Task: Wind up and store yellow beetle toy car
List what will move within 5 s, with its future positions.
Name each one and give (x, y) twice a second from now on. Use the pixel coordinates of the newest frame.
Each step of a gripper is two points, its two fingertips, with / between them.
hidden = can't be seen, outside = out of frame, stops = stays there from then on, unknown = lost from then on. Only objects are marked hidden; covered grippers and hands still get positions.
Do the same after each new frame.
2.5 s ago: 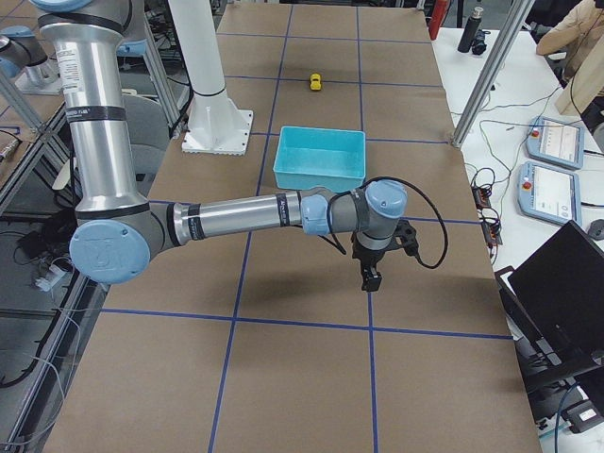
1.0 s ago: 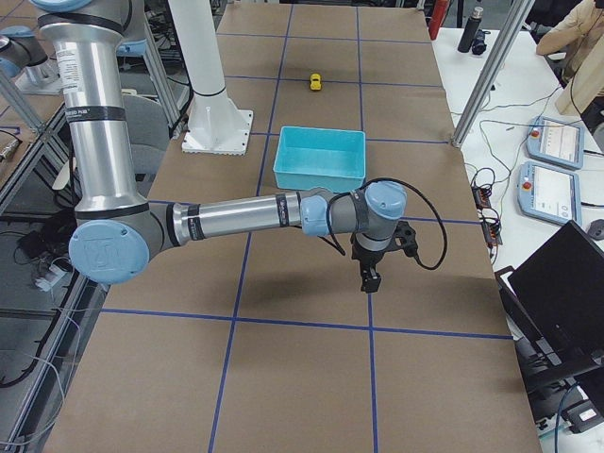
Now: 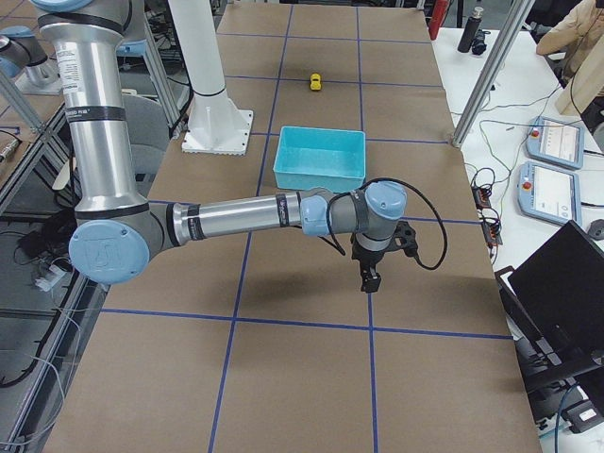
robot's left gripper: outside outside/(353, 0) (360, 5)/(351, 13) (360, 17)/(344, 23) (356, 33)/(338, 37) (352, 44)/(333, 47) (346, 56)/(327, 58) (339, 67)/(320, 68) (331, 75)/(313, 76) (326, 77)/(308, 78) (325, 80)/(307, 80)

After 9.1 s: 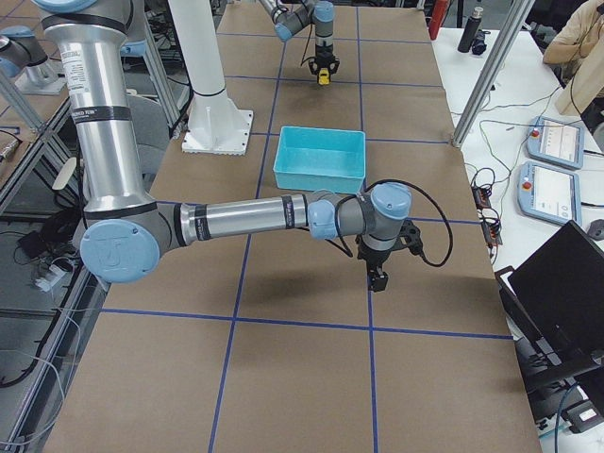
robot's left gripper: (330, 82)/(321, 82) (331, 82)/(321, 83) (331, 84)/(321, 85) (331, 87)/(321, 87) (331, 86)/(321, 86) (330, 83)/(321, 84) (328, 81)/(318, 81) (326, 78)/(317, 78) (325, 75)/(316, 75) stops

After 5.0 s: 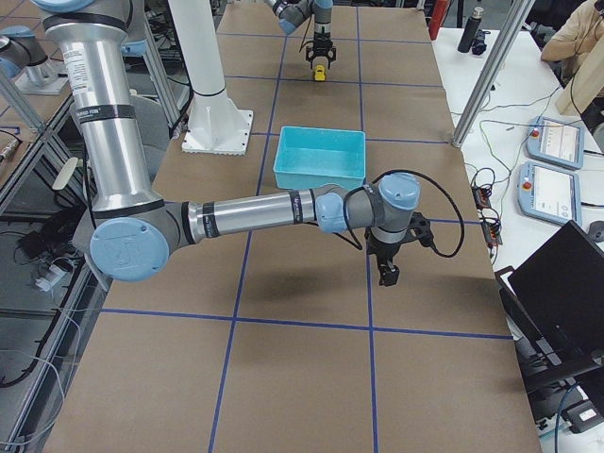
yellow beetle toy car: (320, 73) (323, 103) (326, 131) stops
robot's left gripper: (329, 70)/(314, 70) (331, 68)/(315, 68) (340, 56)/(324, 57) (350, 36)/(335, 38) (363, 9)/(353, 14) outside outside outside outside outside outside
robot's right gripper: (371, 255)/(383, 283) (376, 247)/(388, 275) (372, 251)/(383, 279) (372, 240)/(385, 267) (373, 204)/(390, 226) (356, 151)/(375, 168) (335, 125)/(355, 138) (314, 105)/(335, 115) (312, 102)/(332, 109) (312, 109)/(331, 113) (314, 122)/(334, 125)

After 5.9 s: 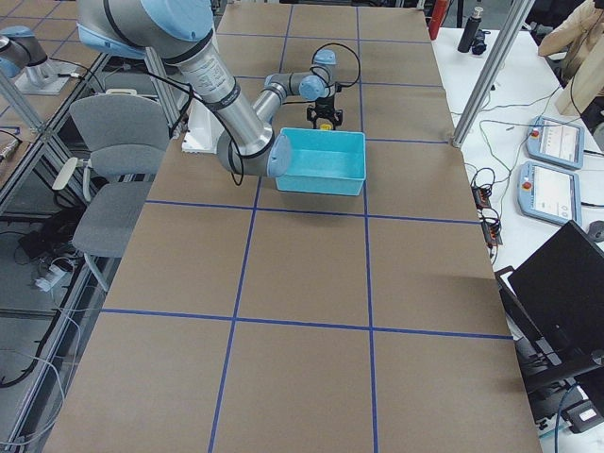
yellow beetle toy car: (326, 131) (321, 116) (317, 105) (311, 126) (314, 143) (316, 153) (318, 159) (322, 165) stops
robot's right gripper: (316, 130)/(334, 133) (319, 129)/(329, 131) (314, 102)/(324, 105) (306, 124)/(317, 127) (309, 144)/(320, 147) (312, 153)/(323, 156) (312, 156)/(323, 159) (311, 149)/(332, 155) (321, 149)/(344, 161) (340, 206)/(359, 227) (338, 272)/(346, 303)

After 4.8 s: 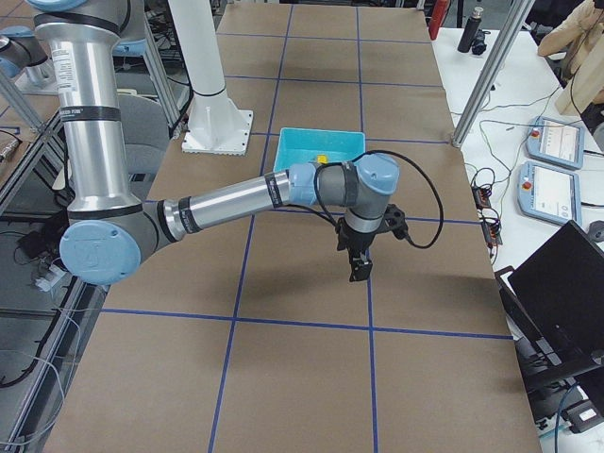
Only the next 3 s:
robot's right gripper: (341, 248)/(354, 276) (339, 283)/(343, 315) (349, 294)/(347, 326) (346, 298)/(344, 331) (344, 301)/(342, 334) stops

